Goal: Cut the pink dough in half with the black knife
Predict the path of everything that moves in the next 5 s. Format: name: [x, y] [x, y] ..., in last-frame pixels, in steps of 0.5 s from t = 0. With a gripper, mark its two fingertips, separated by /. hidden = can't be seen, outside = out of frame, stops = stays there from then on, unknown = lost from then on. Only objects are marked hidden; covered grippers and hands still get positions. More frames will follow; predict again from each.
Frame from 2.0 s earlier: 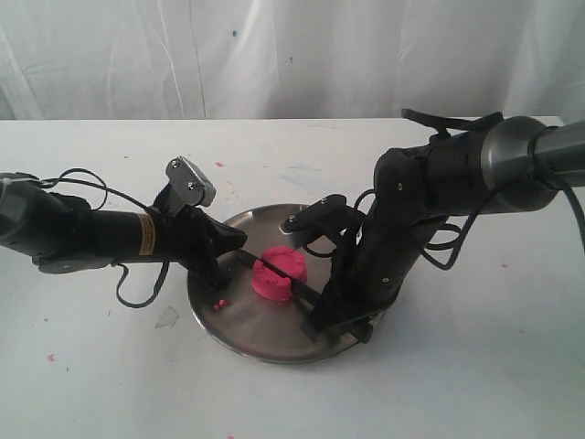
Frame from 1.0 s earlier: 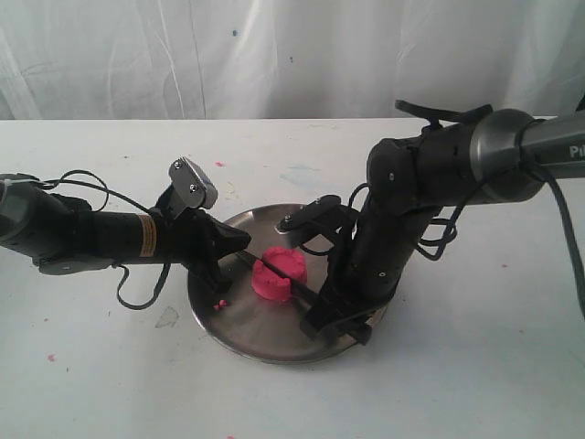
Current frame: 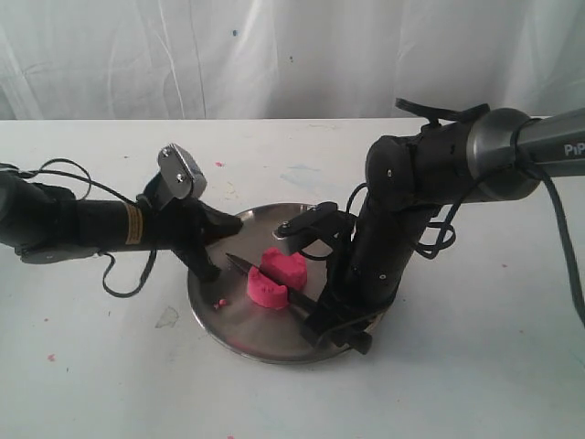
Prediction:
black knife: [300, 300] [300, 300] [298, 300] [296, 297] [296, 294] [300, 290] [302, 288] [302, 288] [302, 287] [307, 281] [312, 274]
pink dough half: [284, 268] [284, 268] [284, 268] [285, 267] [285, 267] [287, 264] [288, 262] [288, 262] [289, 262] [294, 257] [301, 251]
robot's left gripper: [244, 229]/[245, 231] [146, 188]/[148, 189] [44, 228]/[48, 229] outside/[4, 205] outside outside outside outside outside outside outside
robot's right gripper: [333, 344]/[344, 334] [333, 344]/[344, 334] [329, 345]/[340, 335] [325, 342]/[336, 332] [331, 333]/[343, 324] [333, 330]/[345, 321] [334, 330]/[346, 321] [334, 329]/[346, 320] [334, 328]/[346, 319] [334, 322]/[345, 313] [336, 316]/[348, 307]

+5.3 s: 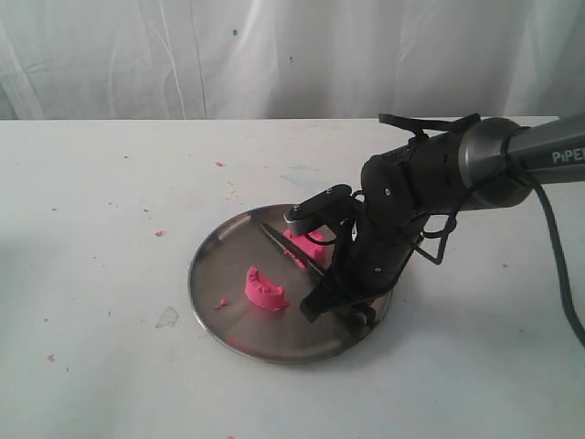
black knife: [315, 270] [301, 284] [326, 250] [349, 231] [343, 246] [343, 251] [340, 265] [337, 276] stops
pink dough half: [264, 290] [253, 298] [246, 304] stops
robot's right gripper: [342, 310]/[354, 301] [311, 339]/[322, 329] [345, 276]/[357, 267] [365, 280]/[379, 274] [361, 286]/[375, 280] [362, 264]/[379, 255] [464, 231]/[464, 231] [544, 180]/[544, 180] outside outside outside

